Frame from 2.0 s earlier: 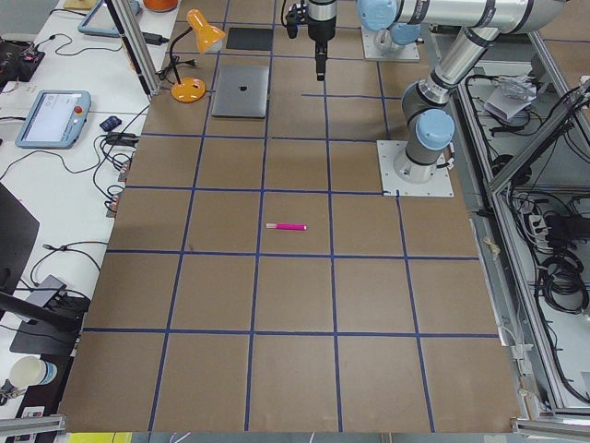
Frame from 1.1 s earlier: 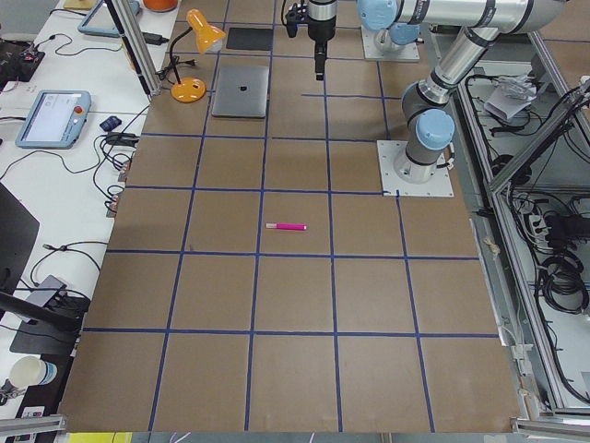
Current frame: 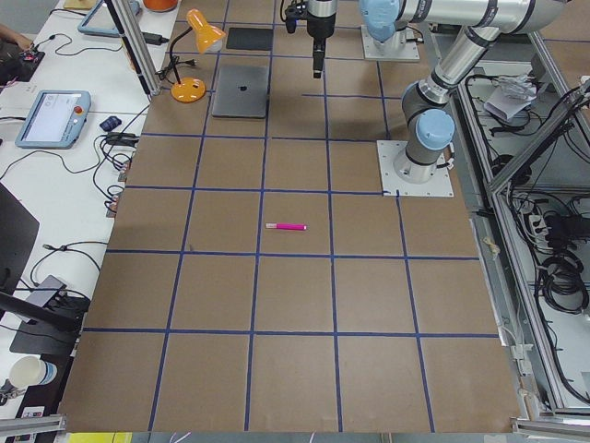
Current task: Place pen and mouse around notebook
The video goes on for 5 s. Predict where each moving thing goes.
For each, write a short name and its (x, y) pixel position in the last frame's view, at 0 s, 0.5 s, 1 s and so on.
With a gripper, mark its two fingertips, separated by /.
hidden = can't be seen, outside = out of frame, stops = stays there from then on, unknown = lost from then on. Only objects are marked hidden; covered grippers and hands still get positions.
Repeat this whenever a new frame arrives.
pink pen: (286, 226) (286, 226) (286, 226) (286, 226) (286, 226) (286, 226) (286, 226) (286, 226) (287, 226) (287, 224) (275, 206)
white computer mouse: hidden hidden hidden hidden hidden (299, 6) hidden (251, 12) (249, 21) (247, 33) (249, 36)
right gripper: (317, 78)/(317, 71) (310, 109)/(310, 102) (303, 141)/(304, 134) (297, 173)/(298, 165) (291, 206)/(292, 197) (287, 234)/(287, 224) (287, 234)/(287, 224) (287, 234)/(287, 224) (288, 232)/(288, 224) (290, 229)/(289, 222) (281, 207)/(278, 201)
left gripper: outside outside outside outside outside (301, 11)/(301, 3) outside (252, 18)/(252, 9) (250, 27)/(250, 18) (248, 38)/(248, 30) (250, 40)/(250, 32)

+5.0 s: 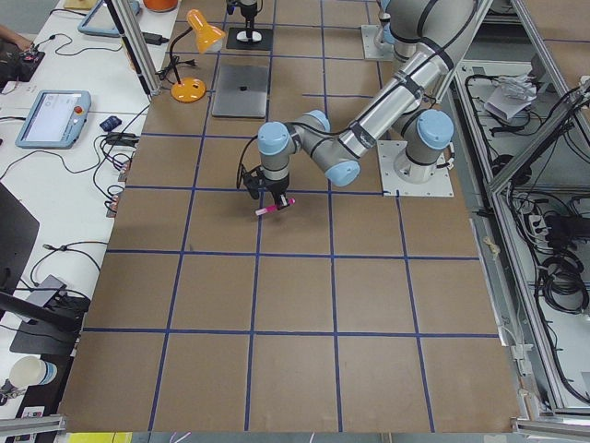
pink pen: (276, 207) (265, 174) (266, 144) (274, 116) (280, 100) (283, 92) stops
right gripper: (281, 208)/(278, 202) (271, 174)/(267, 169) (272, 143)/(267, 140) (279, 115)/(273, 113) (284, 99)/(278, 98) (287, 91)/(281, 89) (287, 93)/(281, 92) (287, 95)/(280, 94) (274, 99)/(269, 95) (272, 98)/(269, 92) (279, 94)/(276, 88)

